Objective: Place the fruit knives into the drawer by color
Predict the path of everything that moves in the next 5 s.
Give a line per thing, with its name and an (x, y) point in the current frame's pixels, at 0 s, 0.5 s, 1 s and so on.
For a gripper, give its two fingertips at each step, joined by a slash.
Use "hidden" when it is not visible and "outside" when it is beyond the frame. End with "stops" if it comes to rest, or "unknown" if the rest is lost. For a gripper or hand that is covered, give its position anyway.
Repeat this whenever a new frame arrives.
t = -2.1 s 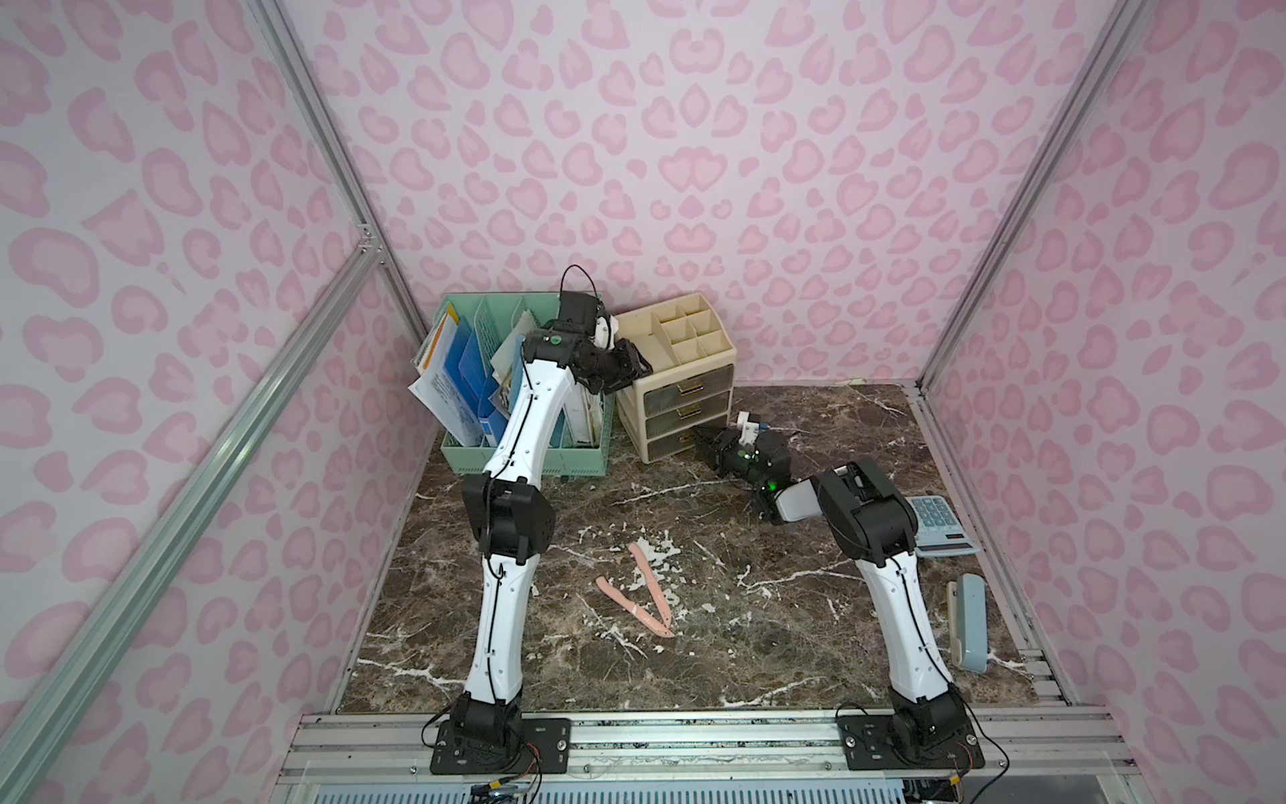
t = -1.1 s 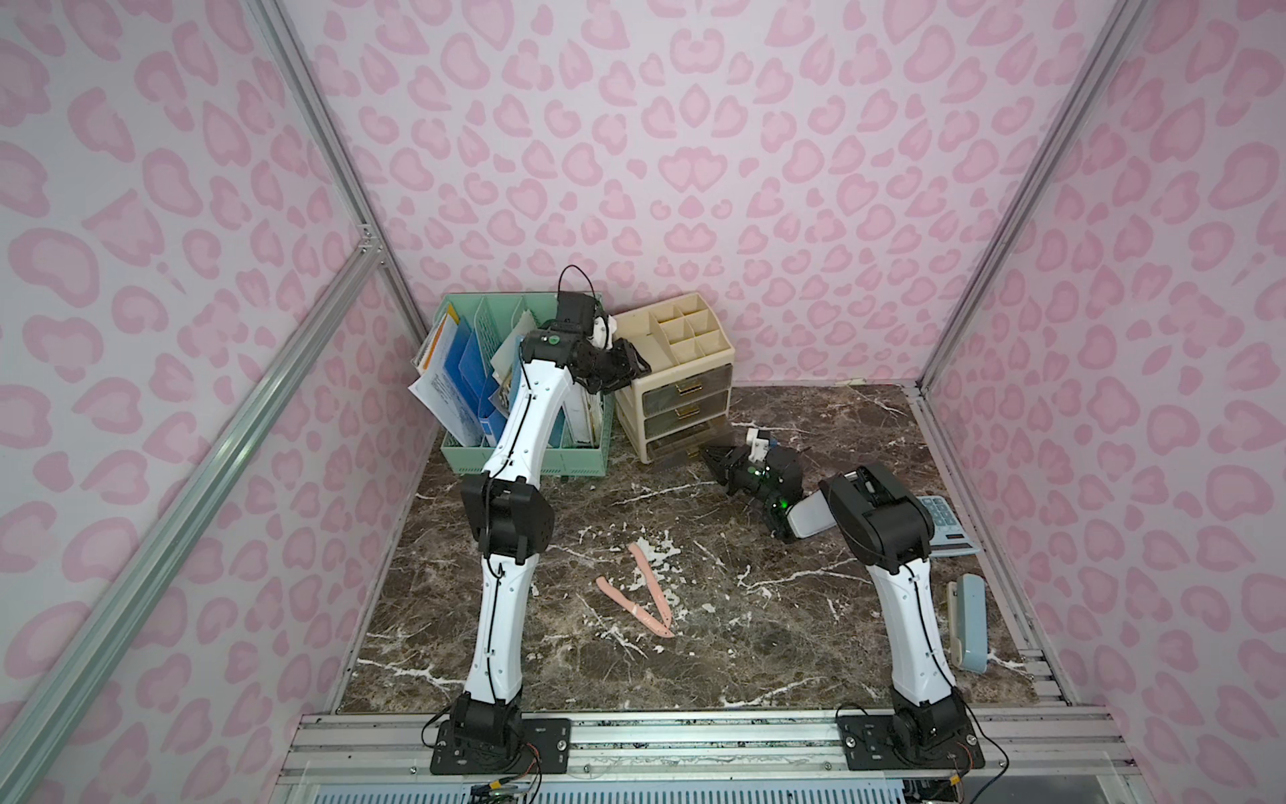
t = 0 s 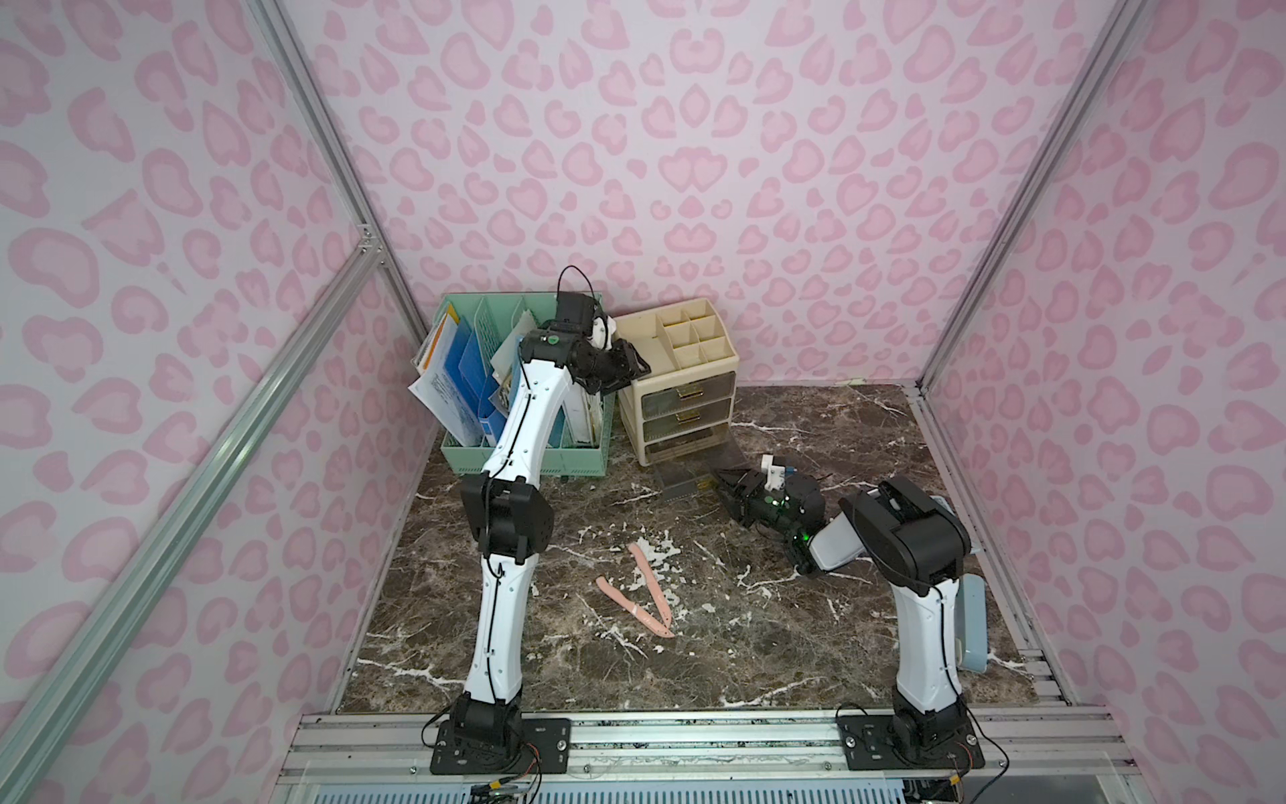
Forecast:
pink fruit knife: (651, 583) (651, 583) (651, 583) (651, 583) (652, 582) (654, 581) (657, 581) (661, 577) (663, 571) (671, 534) (688, 485)
robot's left gripper: (633, 377)/(650, 367) (609, 386)/(644, 368) (578, 413)/(625, 394) (552, 505)/(601, 486) (538, 555)/(587, 536) (539, 555)/(589, 535) (539, 554)/(589, 535) (541, 551)/(590, 531) (545, 538)/(593, 518) (554, 513)/(601, 492) (578, 466)/(621, 444)
robot's right gripper: (713, 471)/(714, 486) (708, 465)/(713, 483) (653, 504)/(674, 506) (638, 576)/(665, 561) (637, 578)/(655, 566) (639, 567)/(646, 563) (642, 565)/(649, 561) (642, 559)/(649, 554) (645, 551)/(653, 547) (654, 512)/(661, 510) (683, 457)/(691, 459)

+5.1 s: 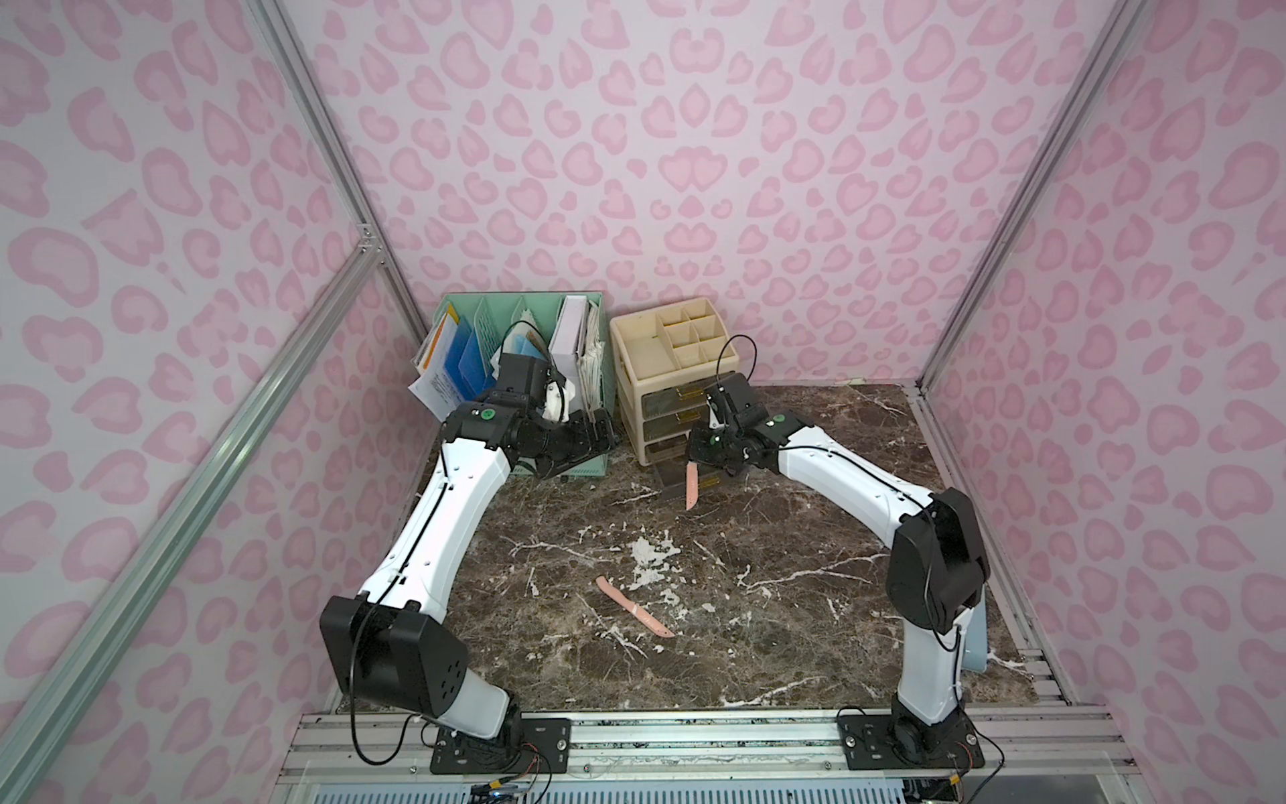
robot's left gripper: (583, 460)/(626, 439) (611, 443)/(653, 428) (615, 441)/(656, 428) (615, 438)/(657, 425) (596, 439)/(639, 422) (554, 489)/(599, 464) (535, 532)/(582, 504) (532, 556)/(579, 527) stops
robot's right gripper: (686, 450)/(694, 452) (698, 447)/(703, 453) (700, 447)/(705, 454) (697, 442)/(705, 452) (683, 442)/(691, 450) (661, 518)/(683, 516) (654, 602)/(676, 580) (658, 646)/(672, 621) (652, 644)/(665, 621) (647, 634)/(660, 613) (646, 632)/(659, 612)

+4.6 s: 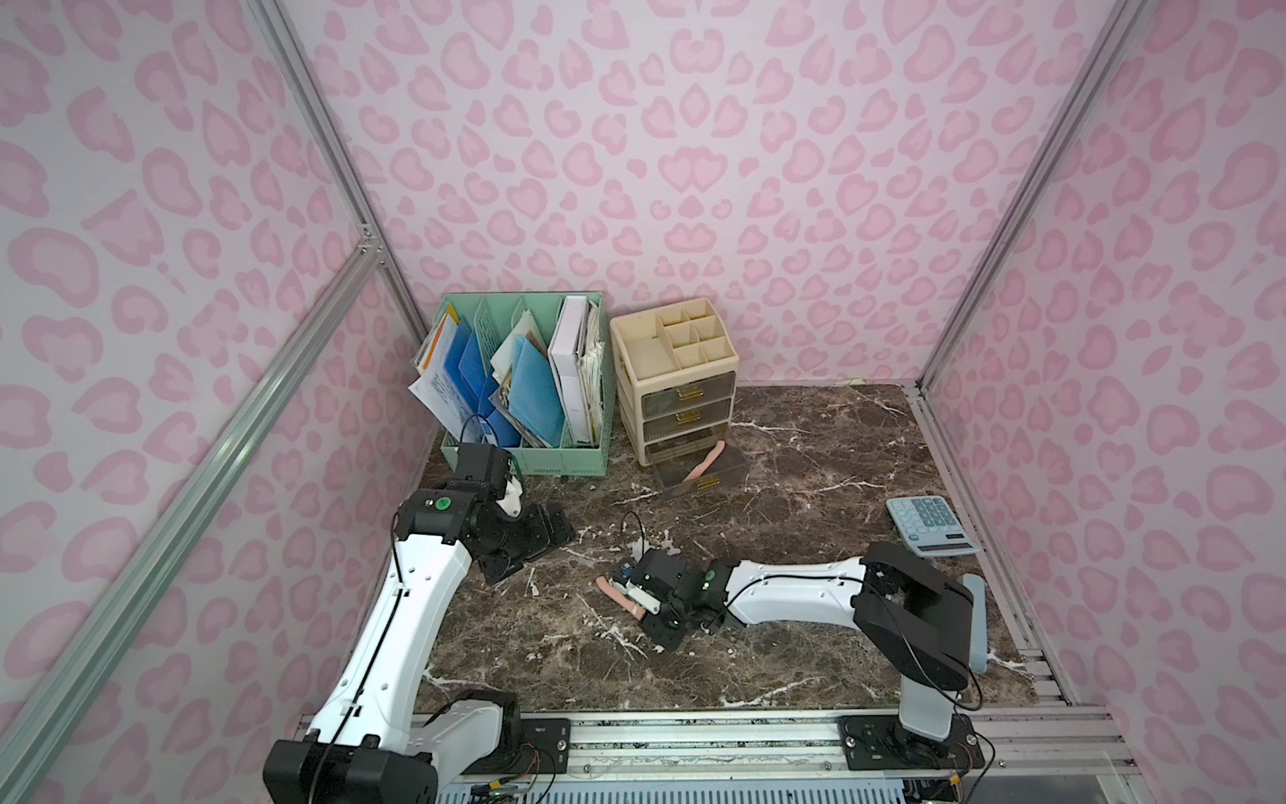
pink fruit knife: (635, 607) (635, 607) (635, 607) (635, 607) (635, 607) (635, 607) (635, 607) (635, 606) (635, 604) (635, 597) (646, 569)
robot's left gripper: (527, 563)/(575, 535) (526, 564)/(575, 535) (526, 565)/(574, 536) (525, 562)/(573, 533) (503, 554)/(551, 523) (505, 555)/(552, 523) (508, 551)/(554, 519) (508, 550)/(555, 519) (508, 550)/(555, 518) (509, 544)/(555, 512) (518, 524)/(562, 491)
robot's right gripper: (646, 633)/(659, 612) (647, 631)/(659, 612) (647, 635)/(658, 615) (646, 635)/(658, 616) (628, 624)/(643, 601) (630, 618)/(644, 595) (628, 617)/(641, 595) (632, 615)/(641, 601) (633, 611)/(638, 603) (635, 601)/(640, 594) (638, 577)/(644, 570)

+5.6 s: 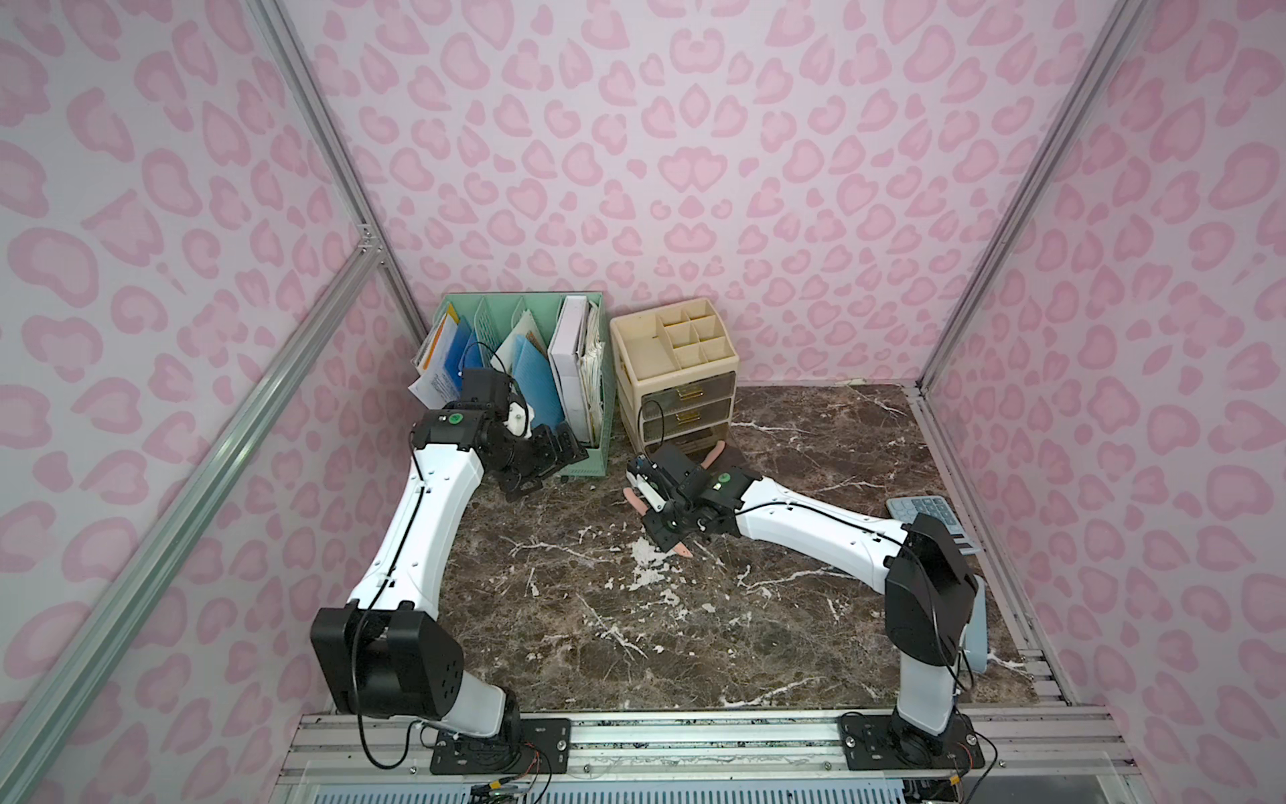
pink fruit knife: (657, 523) (677, 494) (704, 530) (725, 559) (725, 559) (725, 559) (725, 559) (725, 562) (724, 575) (721, 585) (721, 585)
robot's left gripper: (546, 483)/(587, 455) (567, 457)/(609, 432) (577, 448)/(618, 425) (575, 459)/(617, 437) (573, 470)/(615, 450) (574, 477)/(617, 459) (577, 486)/(619, 468) (577, 491)/(619, 472) stops
robot's right gripper: (653, 526)/(660, 521) (667, 492)/(675, 489) (684, 482)/(691, 481) (704, 512)/(712, 509) (716, 536)/(729, 527) (711, 568)/(727, 552) (722, 568)/(739, 552) (713, 568)/(730, 552) (715, 584)/(733, 568) (703, 583)/(722, 567) (708, 593)/(726, 578)

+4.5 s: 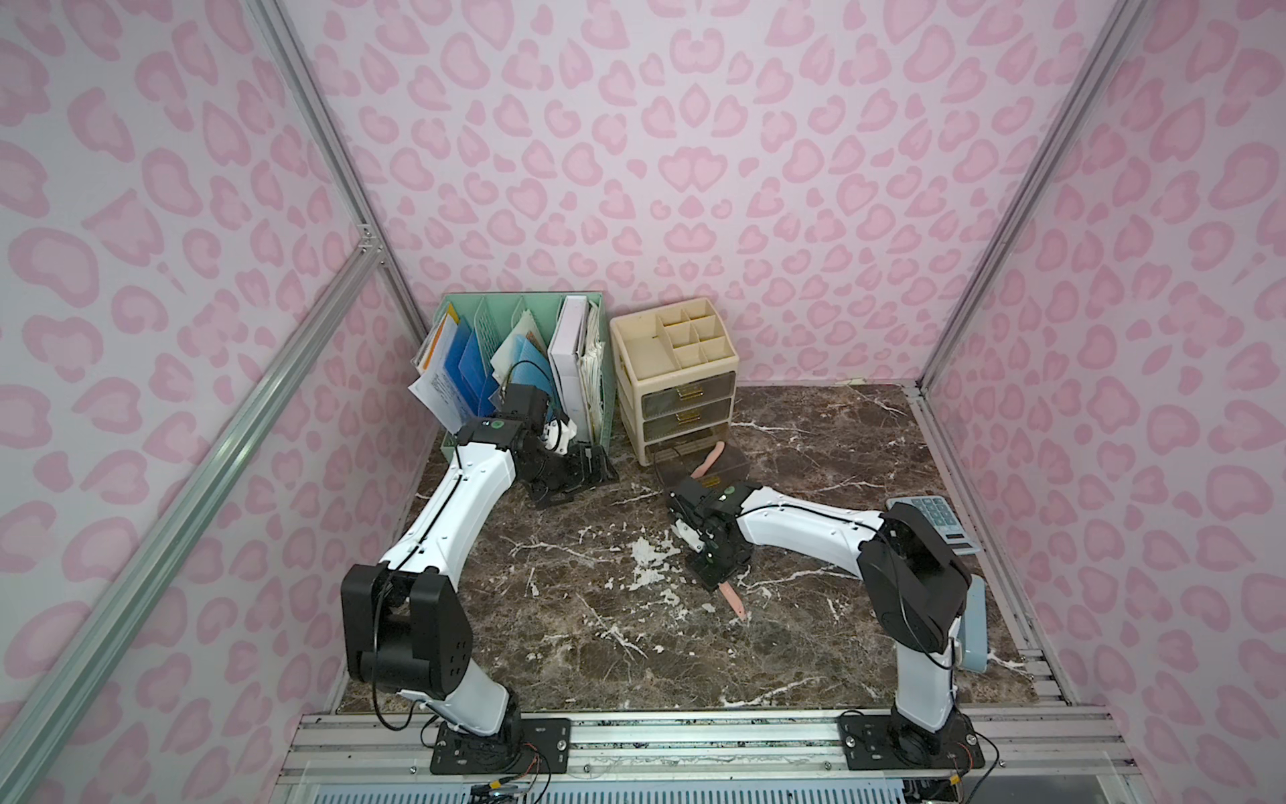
pink fruit knife: (721, 585) (721, 585) (718, 585) (721, 576) (724, 567) (726, 551) (727, 529) (728, 507) (722, 488) (711, 472) (707, 469)
robot's left gripper: (577, 497)/(619, 479) (576, 498)/(618, 480) (575, 500)/(617, 481) (574, 501)/(616, 482) (574, 498)/(616, 478) (579, 482)/(621, 462) (583, 471)/(624, 451) (584, 464)/(626, 445) (583, 464)/(625, 445) (586, 450)/(628, 432) (588, 449)/(629, 431)
robot's right gripper: (704, 585)/(723, 569) (707, 592)/(725, 577) (711, 595)/(725, 584) (715, 587)/(723, 582) (720, 575)/(728, 569) (721, 551)/(729, 546) (712, 521)/(722, 518) (724, 505)/(735, 506) (713, 477)/(722, 483) (700, 475)/(706, 484) (702, 458)/(708, 468)

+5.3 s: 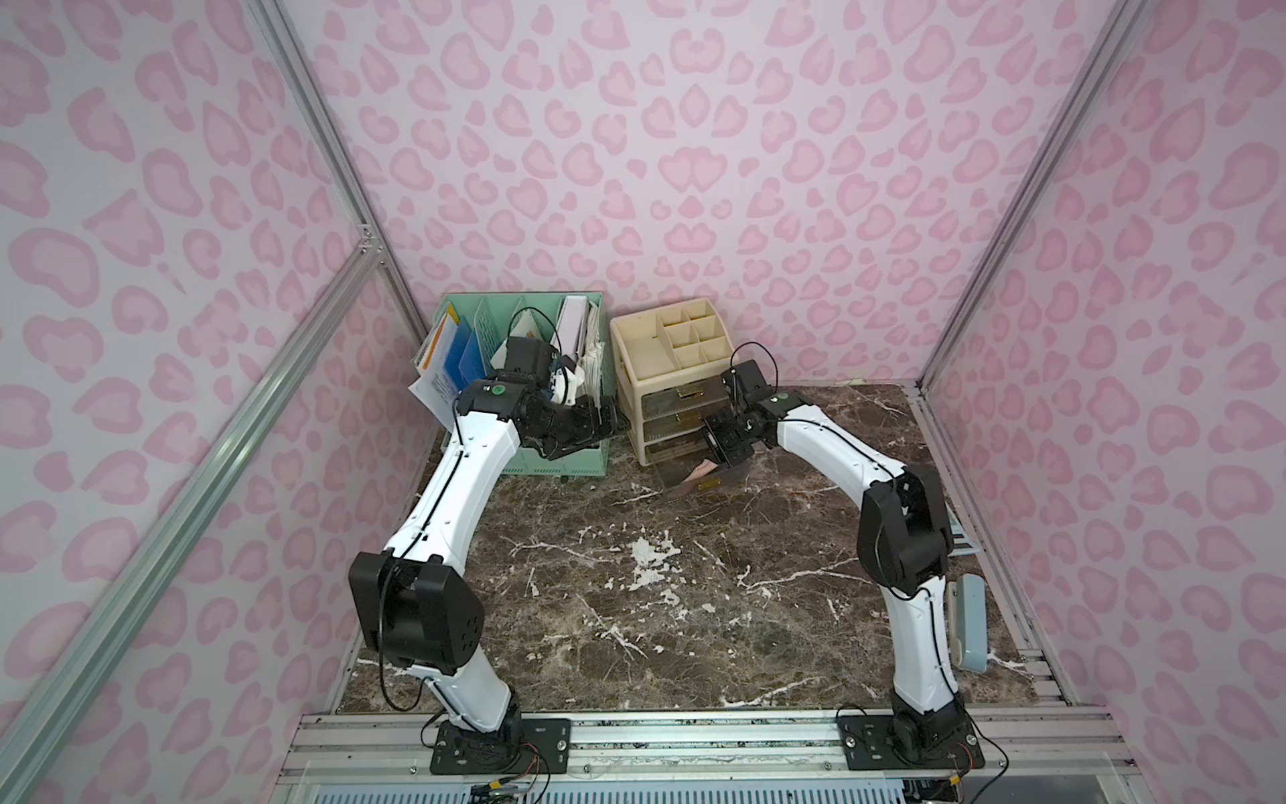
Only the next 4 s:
translucent grey drawer: (697, 472) (697, 472) (697, 472) (697, 472) (696, 470) (694, 463) (690, 452) (684, 438) (681, 432)
robot's left gripper: (590, 443)/(630, 425) (593, 409)/(632, 388) (619, 381)/(642, 366) stops
robot's right gripper: (696, 443)/(703, 455) (696, 444)/(704, 456) (733, 513)/(733, 514) (731, 510)/(732, 511) (724, 506)/(725, 507) (710, 481)/(711, 482) (698, 464)/(698, 465) (684, 447)/(684, 447) (689, 452)/(689, 452)

